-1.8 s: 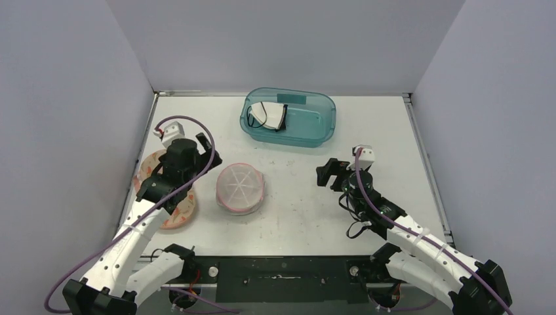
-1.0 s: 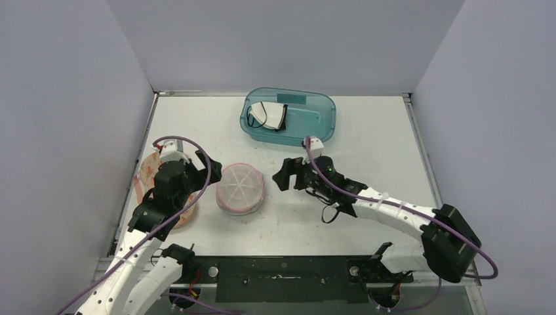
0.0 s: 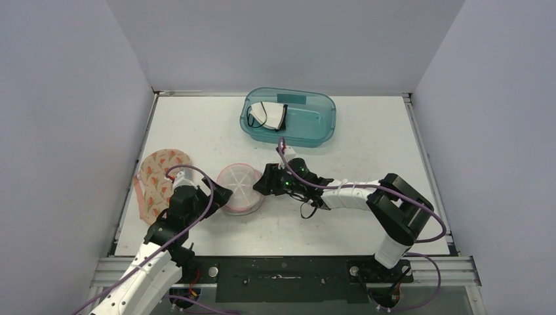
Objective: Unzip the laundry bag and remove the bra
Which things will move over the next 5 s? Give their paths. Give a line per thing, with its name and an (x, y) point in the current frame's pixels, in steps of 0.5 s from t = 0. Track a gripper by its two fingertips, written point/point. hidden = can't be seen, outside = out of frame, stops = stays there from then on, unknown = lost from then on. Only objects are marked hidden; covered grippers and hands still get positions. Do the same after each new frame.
white mesh laundry bag with pink trim: (240, 189) (249, 187) (267, 185) (285, 184) (291, 185) (292, 186) (292, 186) (290, 187) (281, 186) (268, 179) (272, 175)
robot's left gripper: (214, 203)/(231, 191) (215, 203)/(232, 191) (226, 202)/(240, 190) (245, 206)/(261, 198) (258, 204)/(275, 196) (274, 202)/(287, 193) (281, 201)/(290, 193) (282, 198)/(287, 195) (275, 194)/(277, 193) (262, 178)/(263, 178) (273, 167)/(274, 167)
robot's right gripper: (254, 187)/(264, 185) (260, 189)/(262, 189) (290, 182)/(292, 182) (304, 178)/(305, 179) (306, 185)/(307, 186) (306, 187)/(307, 188) (305, 189)/(306, 190) (304, 191)/(305, 192) (297, 188)/(317, 188) (299, 184)/(322, 179) (297, 181)/(320, 171)

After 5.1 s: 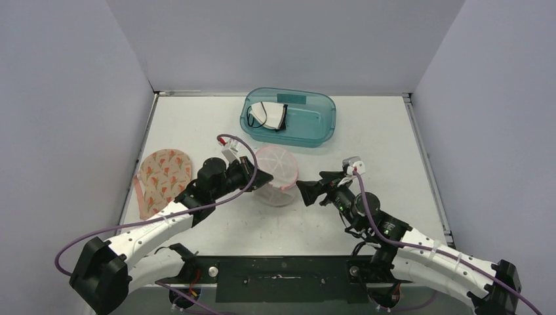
robot's right gripper: (297, 181)/(320, 172) (292, 194)/(314, 183) (284, 198)/(301, 189) (281, 198)/(294, 192) (277, 196)/(289, 191) (283, 196)/(293, 193) (280, 197)/(294, 191) (275, 196)/(291, 190) (286, 191)/(302, 187) (282, 191)/(294, 185) (283, 192)/(289, 186)

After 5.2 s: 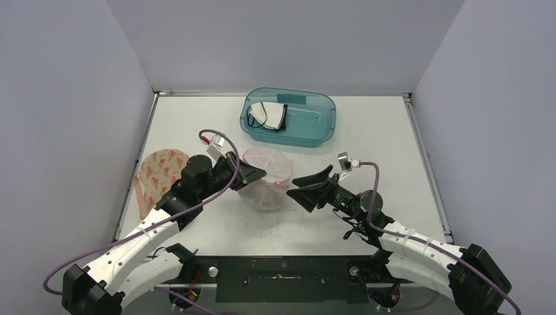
robot's left gripper: (264, 172)/(265, 171) (267, 161)/(268, 160) (261, 161)/(262, 160) (260, 161)/(261, 160) (259, 162)/(260, 161) (260, 165)/(260, 164) (260, 165)/(260, 164) (260, 166)/(261, 165) (260, 166)/(261, 165) (261, 168)/(261, 167) (267, 173)/(268, 173)
robot's right gripper: (288, 190)/(293, 179) (290, 180)/(299, 169) (282, 184)/(288, 176) (280, 185)/(284, 177) (277, 183)/(281, 177) (274, 182)/(277, 176) (273, 181)/(275, 177) (274, 179)/(275, 177) (275, 178)/(275, 178) (281, 181)/(282, 180) (288, 193)/(290, 192)

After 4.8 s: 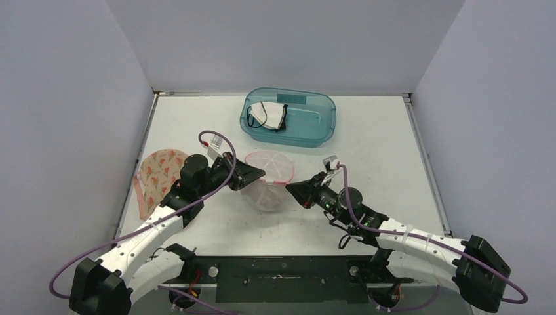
white mesh laundry bag with pink trim: (268, 180) (287, 182) (290, 183) (289, 184) (288, 184) (288, 184) (289, 184) (299, 184) (301, 190) stops
robot's left gripper: (264, 172)/(264, 171) (280, 168)/(280, 167) (261, 176)/(275, 168) (264, 197)/(276, 188) (272, 197)/(278, 191) (275, 193)/(276, 192) (275, 193)/(276, 192) (285, 178)/(286, 178) (285, 186)/(288, 185) (271, 194)/(284, 188) (280, 198)/(287, 193)
robot's right gripper: (286, 186)/(288, 185) (293, 197)/(295, 196) (288, 204)/(290, 203) (283, 204)/(285, 203) (281, 203)/(283, 202) (281, 204)/(283, 202) (291, 201)/(294, 200) (298, 197)/(300, 196) (296, 204)/(298, 203) (291, 205)/(293, 204) (288, 205)/(290, 203)

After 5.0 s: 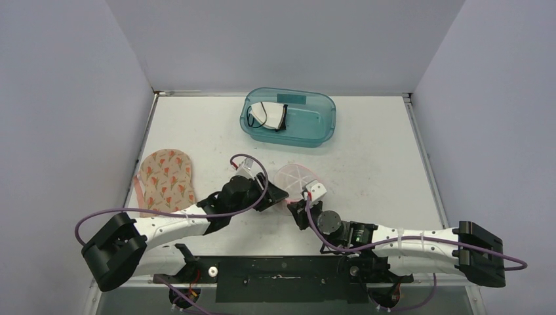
robot's left gripper: (281, 198)/(287, 193) (285, 192)/(286, 192) (281, 189)/(282, 188) (290, 172)/(291, 172) (280, 185)/(284, 184) (261, 196)/(276, 189) (273, 207)/(286, 196) (280, 203)/(286, 196) (281, 198)/(282, 197) (280, 195)/(280, 195) (295, 166)/(295, 166)
robot's right gripper: (288, 205)/(290, 203) (293, 204)/(295, 203) (303, 201)/(306, 200) (300, 200)/(302, 198) (294, 205)/(296, 204) (290, 206)/(292, 204) (287, 209)/(289, 207) (285, 209)/(287, 208) (291, 208)/(293, 206) (301, 205)/(304, 204) (302, 196)/(304, 195)

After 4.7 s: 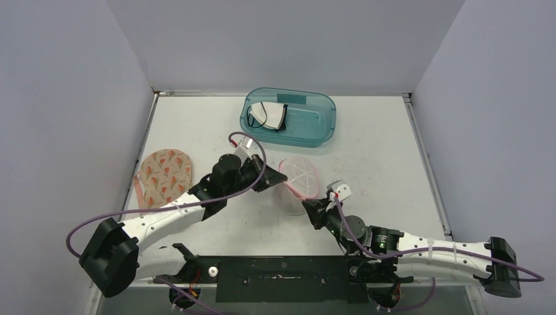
white mesh laundry bag with pink trim: (297, 185) (300, 192) (295, 193) (294, 193) (295, 193) (294, 194) (297, 191) (293, 200) stops
robot's left gripper: (285, 177)/(286, 176) (288, 185)/(288, 185) (269, 196)/(282, 190) (275, 212)/(288, 202) (284, 203)/(287, 200) (285, 198)/(285, 197) (284, 186)/(284, 186) (292, 182)/(293, 182) (273, 192)/(285, 186) (268, 210)/(282, 201) (275, 203)/(283, 193)
robot's right gripper: (303, 201)/(305, 200) (300, 204)/(302, 203) (294, 209)/(296, 208) (291, 211)/(293, 210) (289, 211)/(291, 210) (299, 208)/(301, 207) (301, 206)/(303, 205) (292, 206)/(294, 204) (288, 208)/(290, 207) stops

